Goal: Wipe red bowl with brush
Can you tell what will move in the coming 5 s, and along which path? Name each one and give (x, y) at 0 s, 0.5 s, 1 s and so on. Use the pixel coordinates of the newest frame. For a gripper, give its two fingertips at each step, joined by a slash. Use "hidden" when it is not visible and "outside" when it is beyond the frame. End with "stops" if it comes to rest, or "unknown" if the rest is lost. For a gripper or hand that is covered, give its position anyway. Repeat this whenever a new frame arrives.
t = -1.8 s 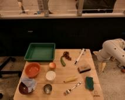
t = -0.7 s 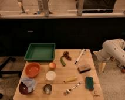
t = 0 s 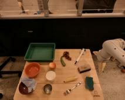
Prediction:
robot's right gripper: (99, 70)/(93, 54) (99, 70)/(93, 54) (99, 70)/(93, 54) (96, 71)/(92, 55) (89, 70)/(88, 55) (84, 68)/(88, 54) (82, 67)/(90, 55) (80, 66)/(92, 57) (76, 63)/(89, 57) (72, 61)/(85, 56) (71, 61)/(84, 57)

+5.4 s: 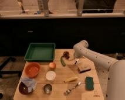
white dish brush: (80, 56) (80, 56) (80, 56) (80, 56) (80, 56) (77, 56) (77, 55) (77, 55) (77, 55) (77, 54) (76, 53)
robot's right gripper: (70, 61)/(83, 58) (70, 61)/(83, 58) (71, 61)/(84, 59) (71, 62)/(83, 60) (74, 62)/(80, 61) (77, 61)/(78, 61) (78, 61)/(79, 61) (78, 59)/(79, 59) (79, 59)/(79, 59) (79, 58)/(80, 58) (79, 57)/(79, 57)

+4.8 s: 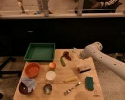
white dish brush: (78, 53) (75, 53) (71, 53) (71, 53) (65, 55) (56, 57) (49, 60) (44, 63) (42, 64) (37, 66) (34, 67)
robot's right gripper: (79, 57)/(80, 57) (78, 57)/(78, 56) (74, 57)/(75, 57) (74, 57)/(75, 57) (72, 58)/(72, 58) (61, 60)/(62, 59) (55, 63)/(55, 63) (53, 65)/(53, 64) (52, 66)/(52, 65) (45, 66)/(46, 65) (42, 68)/(42, 67)

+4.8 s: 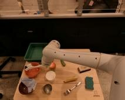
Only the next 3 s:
white dish brush: (34, 67) (35, 68) (36, 68) (36, 67) (34, 69) (36, 68) (37, 67)
robot's right gripper: (43, 67)/(43, 66) (42, 69)/(42, 68) (43, 69)/(43, 68) (43, 68)/(43, 67) (42, 69)/(42, 68) (48, 68)/(48, 67) (44, 67)/(44, 66)

